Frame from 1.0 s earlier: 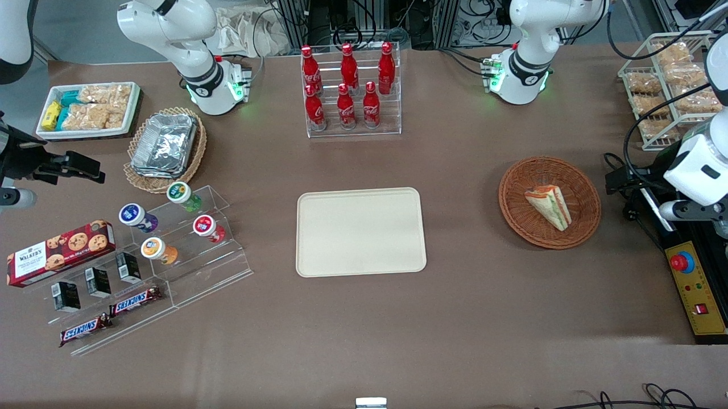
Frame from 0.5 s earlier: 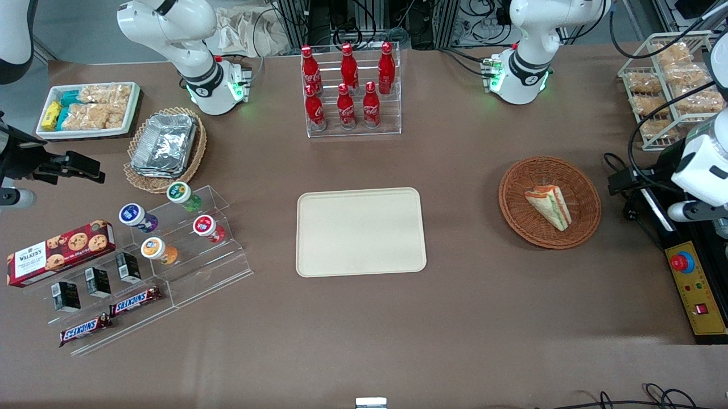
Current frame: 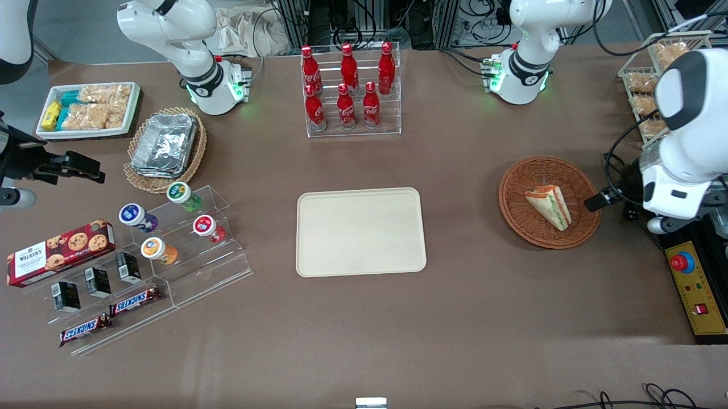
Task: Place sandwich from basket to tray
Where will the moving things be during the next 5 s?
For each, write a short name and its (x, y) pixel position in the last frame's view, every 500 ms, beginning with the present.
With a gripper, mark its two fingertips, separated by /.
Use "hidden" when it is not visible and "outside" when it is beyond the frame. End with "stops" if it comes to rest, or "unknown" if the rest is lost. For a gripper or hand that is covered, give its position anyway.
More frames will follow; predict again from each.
triangular sandwich: (551, 207) (551, 207) (551, 207) (551, 207) (551, 207) (587, 214) (568, 239) (486, 254) (436, 250) (415, 242) (413, 240)
gripper: (589, 207)/(623, 189) (564, 204)/(588, 182) (549, 209)/(572, 190) (540, 205)/(562, 188) (545, 204)/(553, 197) (579, 207)/(585, 203) (576, 229)/(583, 226) (478, 244)/(486, 243) (413, 234)/(420, 235) (411, 228)/(418, 229) (407, 226)/(414, 226)

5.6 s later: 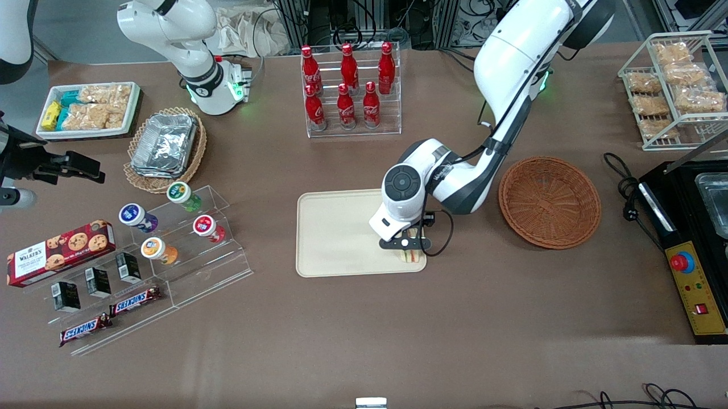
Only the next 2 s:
gripper: (398, 227)/(418, 227) (393, 231)/(425, 228) (439, 241)/(477, 230) (534, 239)/(573, 220) (592, 219)/(636, 215)

